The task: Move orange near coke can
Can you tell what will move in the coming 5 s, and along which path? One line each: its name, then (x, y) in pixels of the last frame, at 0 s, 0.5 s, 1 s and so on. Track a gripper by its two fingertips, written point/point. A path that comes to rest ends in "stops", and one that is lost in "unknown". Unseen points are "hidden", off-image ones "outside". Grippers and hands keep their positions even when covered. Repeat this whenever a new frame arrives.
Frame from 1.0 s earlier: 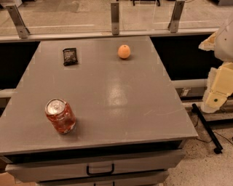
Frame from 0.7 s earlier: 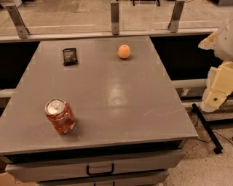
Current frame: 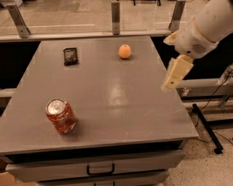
orange: (124, 52) (124, 52) (124, 52) (124, 52) (124, 52) (124, 52) (122, 55) (113, 67) (104, 79) (93, 92) (86, 100)
robot gripper: (165, 89)/(165, 41) (137, 78)/(141, 39) (119, 72)/(126, 41) (117, 66)/(128, 38) (116, 62)/(127, 41) (119, 59)/(122, 49) (118, 62)/(119, 52) (110, 76)/(107, 63) (103, 90)/(94, 74) (92, 104)/(82, 87) (86, 112)/(75, 95)

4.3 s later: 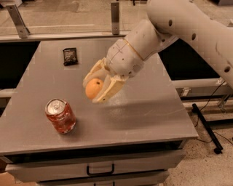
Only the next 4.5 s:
orange: (95, 89) (88, 97) (81, 105) (75, 109) (71, 103) (66, 97) (54, 100) (45, 108) (43, 110) (45, 110)
red coke can: (61, 116) (58, 117) (56, 118) (55, 118) (56, 118) stops
robot gripper: (95, 101)/(84, 85) (88, 109)/(77, 92) (81, 117)/(70, 100) (78, 124)/(64, 102) (84, 128)/(62, 93) (89, 132)/(59, 85) (91, 132)/(59, 81) (92, 124)/(64, 76) (95, 110)/(73, 64) (99, 86)/(86, 41)

